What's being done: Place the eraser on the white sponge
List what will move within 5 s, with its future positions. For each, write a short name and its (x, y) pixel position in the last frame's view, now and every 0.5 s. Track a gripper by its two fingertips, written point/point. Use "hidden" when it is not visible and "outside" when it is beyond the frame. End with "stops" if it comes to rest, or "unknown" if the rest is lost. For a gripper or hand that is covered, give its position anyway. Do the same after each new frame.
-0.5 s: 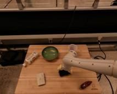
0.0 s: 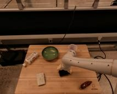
black eraser: (65, 72) (65, 72) (65, 72) (65, 73) (65, 73) (65, 74) (63, 75) (59, 74) (53, 75) (48, 78) (44, 79)
robot's right gripper: (70, 73)/(58, 71) (73, 73)/(61, 69) (73, 75)/(63, 69) (73, 75)/(63, 68) (73, 76)/(63, 69) (69, 75)/(65, 72) (66, 73)/(65, 73) (61, 72)/(60, 72) (54, 73)/(54, 73) (49, 76)/(48, 76) (43, 77)/(42, 77)

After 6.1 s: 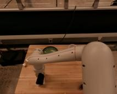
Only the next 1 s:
robot's right gripper: (45, 76)/(35, 78) (47, 75)/(33, 78) (48, 74)/(35, 77)

